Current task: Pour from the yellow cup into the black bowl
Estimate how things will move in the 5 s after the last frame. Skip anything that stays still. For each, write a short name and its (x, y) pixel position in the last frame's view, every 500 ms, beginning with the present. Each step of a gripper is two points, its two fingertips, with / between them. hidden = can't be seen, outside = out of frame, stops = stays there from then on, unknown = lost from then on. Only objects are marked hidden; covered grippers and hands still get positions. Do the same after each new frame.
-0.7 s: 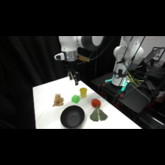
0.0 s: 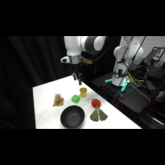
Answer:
yellow cup: (83, 92) (83, 92) (83, 92) (83, 92) (82, 92) (81, 92) (79, 91) (77, 84) (76, 85) (80, 91) (87, 95)
gripper: (75, 80)/(80, 85) (79, 81)/(84, 86) (83, 85)/(87, 90) (83, 89)/(88, 94) (82, 92)/(87, 97) (82, 95)/(83, 96) (81, 93)/(81, 94) (79, 84)/(80, 85) (78, 86)/(78, 87) (86, 97)/(87, 97) (94, 99)/(96, 99)

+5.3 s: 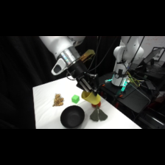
yellow cup: (91, 97) (91, 95) (90, 93) (82, 91) (73, 85) (70, 80) (72, 82) (74, 85) (74, 89) (74, 90) (75, 90)
gripper: (96, 95)/(97, 95) (96, 90)/(97, 89) (94, 90)/(95, 89) (85, 89)/(86, 88) (77, 84)/(77, 84) (72, 81)/(72, 81) (73, 82)/(73, 83) (74, 86)/(75, 87) (75, 91)/(75, 92) (74, 92)/(74, 92) (73, 87)/(75, 92)

